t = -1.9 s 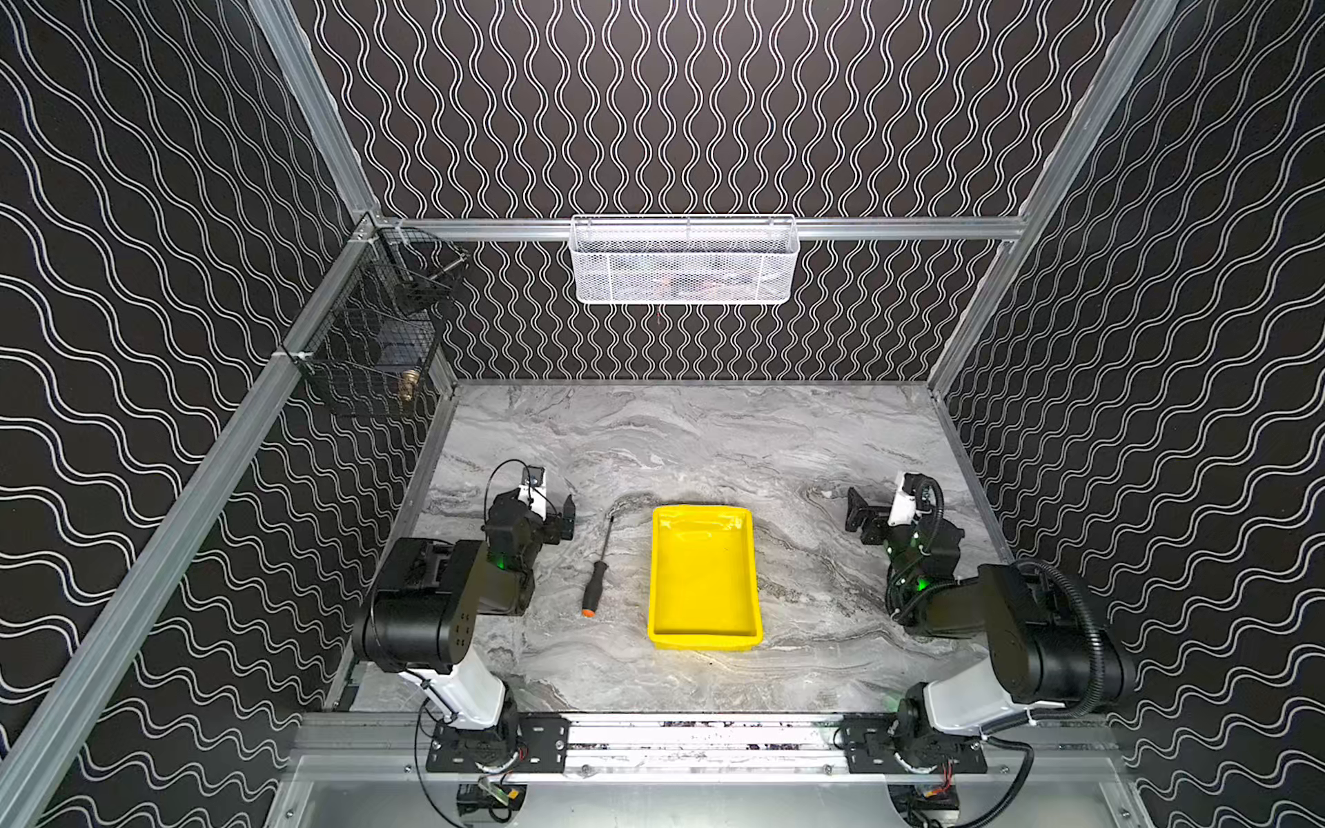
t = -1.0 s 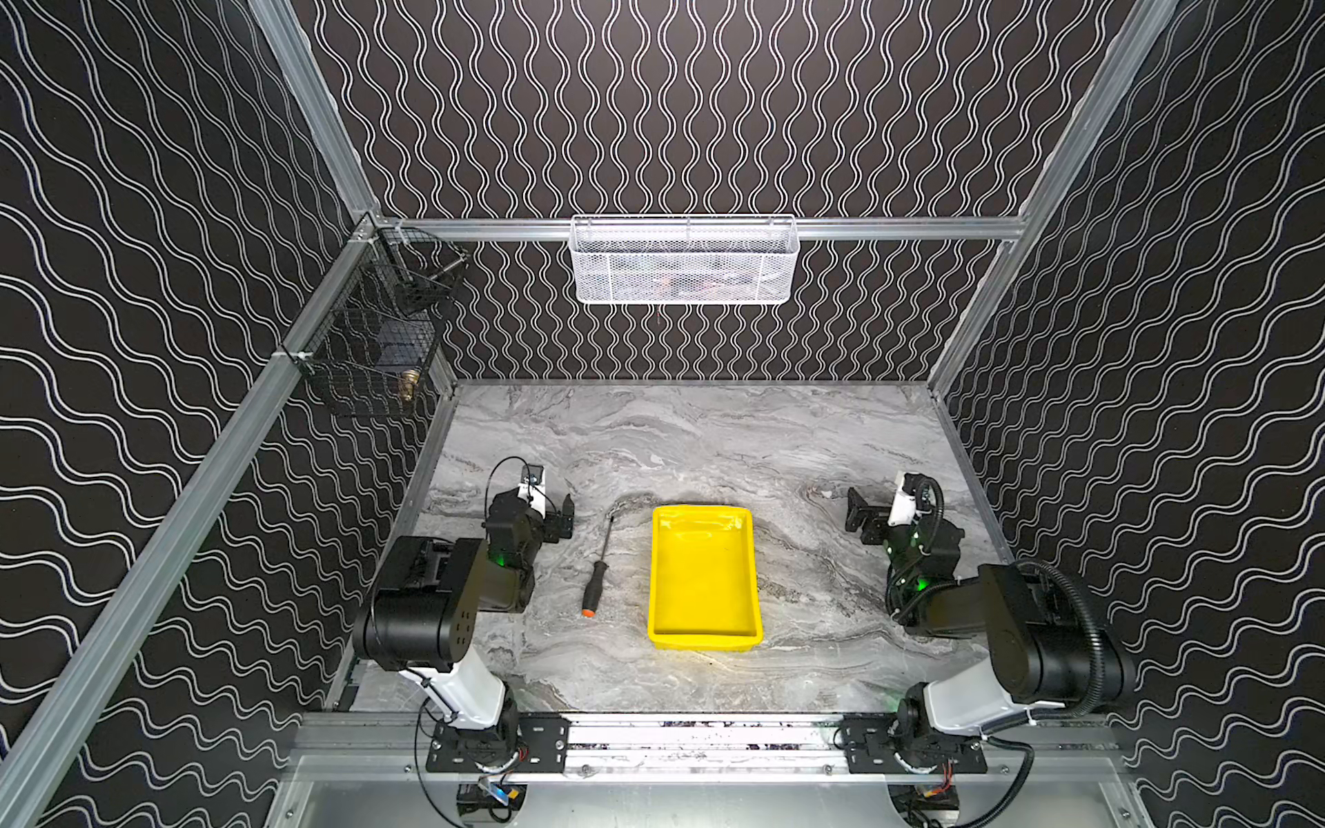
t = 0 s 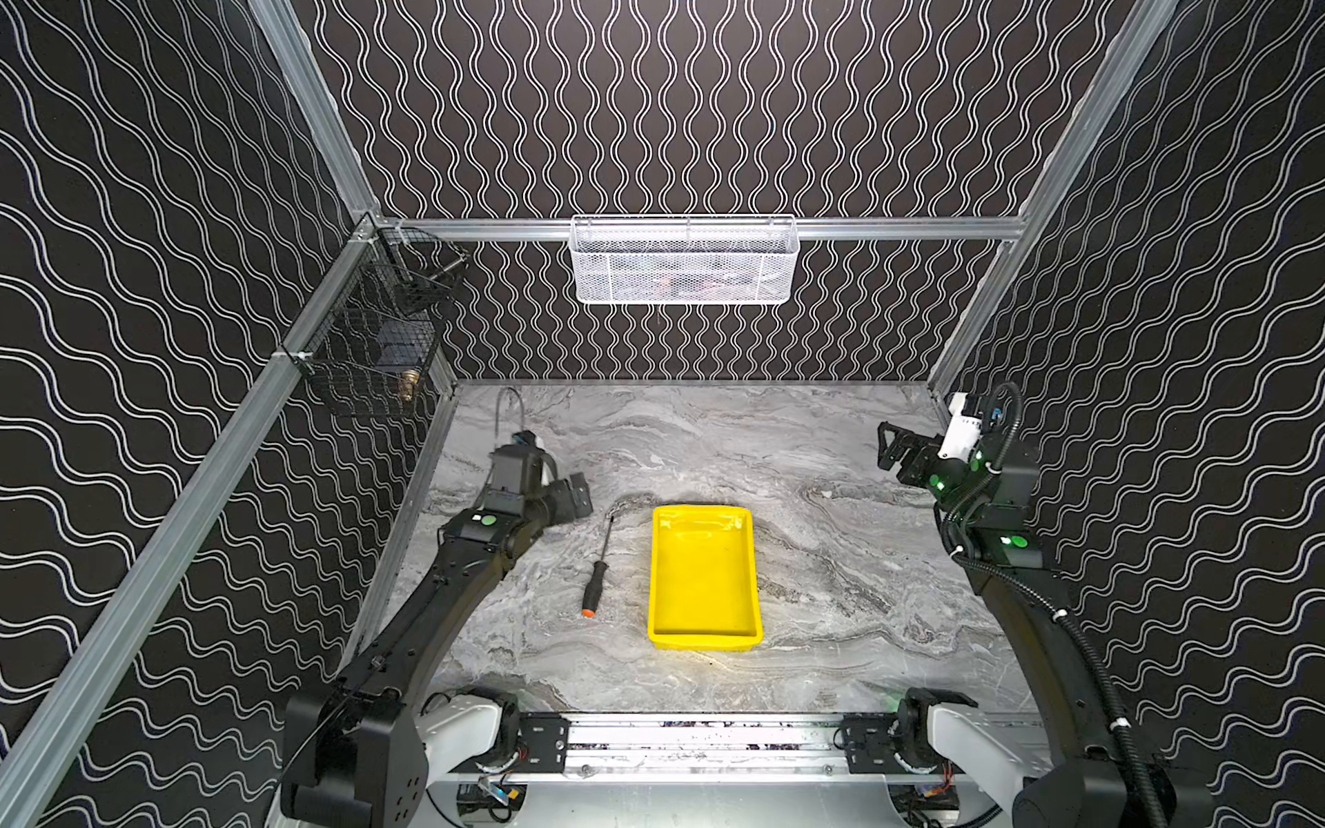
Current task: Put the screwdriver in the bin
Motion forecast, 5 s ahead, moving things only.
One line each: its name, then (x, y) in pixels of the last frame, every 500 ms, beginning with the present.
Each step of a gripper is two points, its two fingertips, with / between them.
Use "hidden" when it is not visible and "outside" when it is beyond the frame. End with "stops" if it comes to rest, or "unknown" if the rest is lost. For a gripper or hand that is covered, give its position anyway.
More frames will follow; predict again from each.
left gripper: (538, 480)/(582, 476) (560, 546)/(604, 546) (575, 589)/(614, 591) (578, 594)/(609, 596) (582, 586)/(611, 588) (584, 586)/(613, 588) (592, 582)/(617, 578) (592, 578)/(621, 572) (606, 576)/(640, 562) stops
right gripper: (880, 464)/(882, 424) (863, 500)/(853, 467) (852, 522)/(836, 493) (851, 524)/(834, 495) stops

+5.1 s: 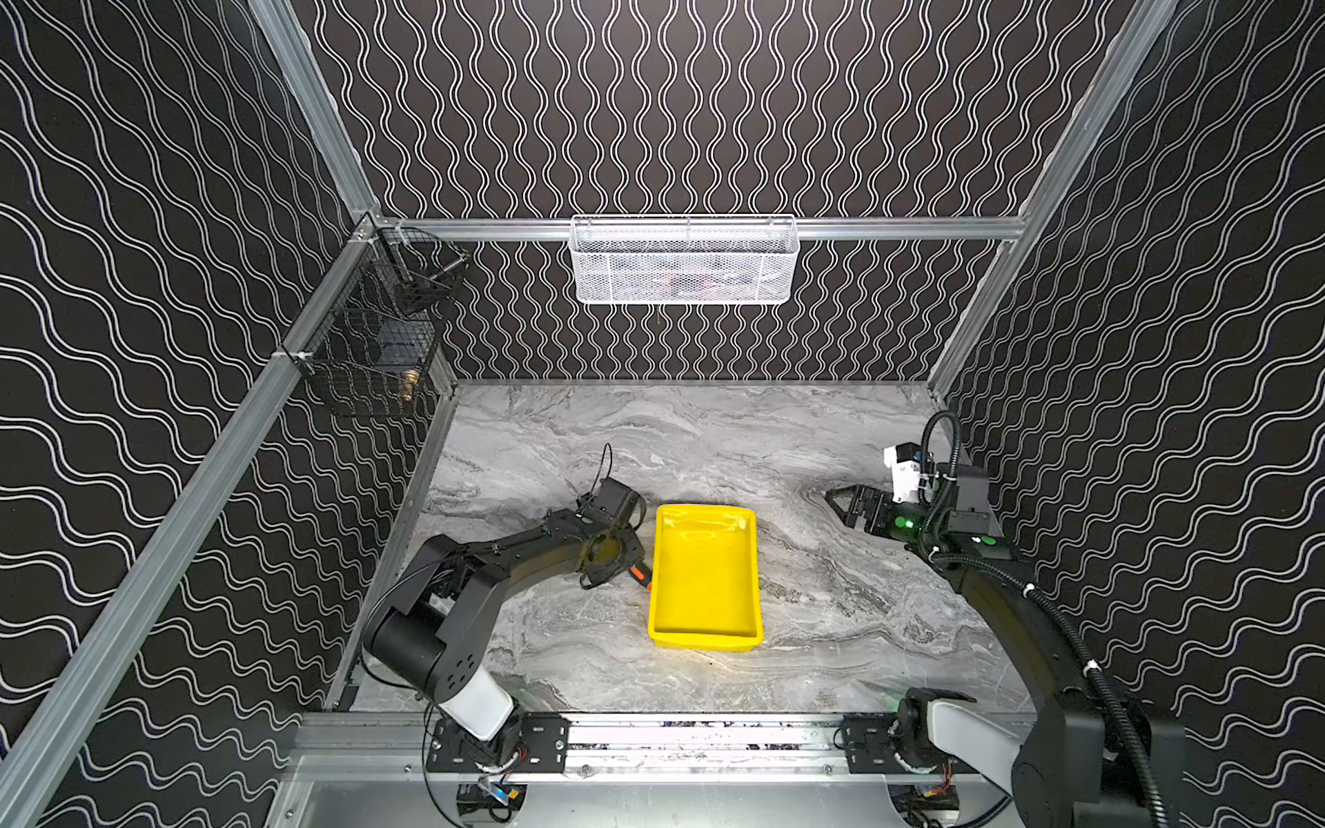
black and orange screwdriver: (615, 555) (618, 560) (612, 564) (610, 559) (637, 550) (686, 556) (699, 579) (708, 588) stops
left gripper: (615, 569)/(638, 555) (613, 570)/(637, 558) (604, 570)/(630, 564) (602, 563)/(628, 560) (627, 555)/(652, 555) (673, 561)/(698, 567) (685, 583)/(710, 591) (691, 592)/(716, 600) (688, 578)/(728, 589) (656, 508)/(696, 512) (526, 486)/(602, 488)
right gripper: (845, 524)/(824, 493) (845, 523)/(824, 493) (848, 522)/(827, 493) (849, 524)/(828, 493) (850, 522)/(829, 491) (851, 522)/(829, 491) (848, 527)/(825, 496) (847, 526)/(824, 495) (849, 518)/(826, 489) (855, 498)/(830, 460) (870, 475)/(864, 434)

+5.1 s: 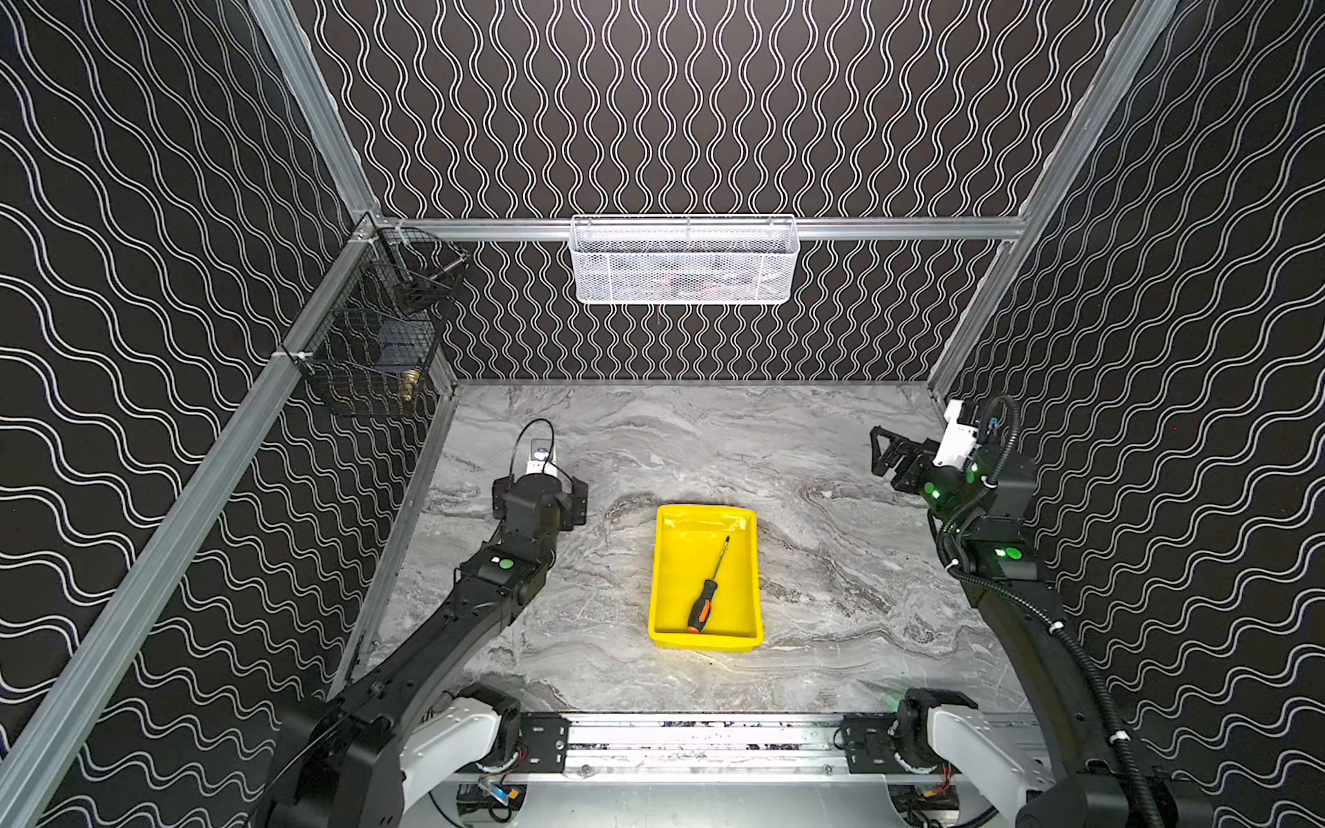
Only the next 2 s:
left gripper: (499, 482)/(582, 484) (489, 503)/(565, 501) (506, 500)/(571, 498) (519, 496)/(569, 496) (524, 495)/(569, 495)
right gripper: (874, 470)/(872, 428) (861, 511)/(867, 472) (857, 527)/(867, 489) (855, 525)/(863, 486) (849, 530)/(855, 493)

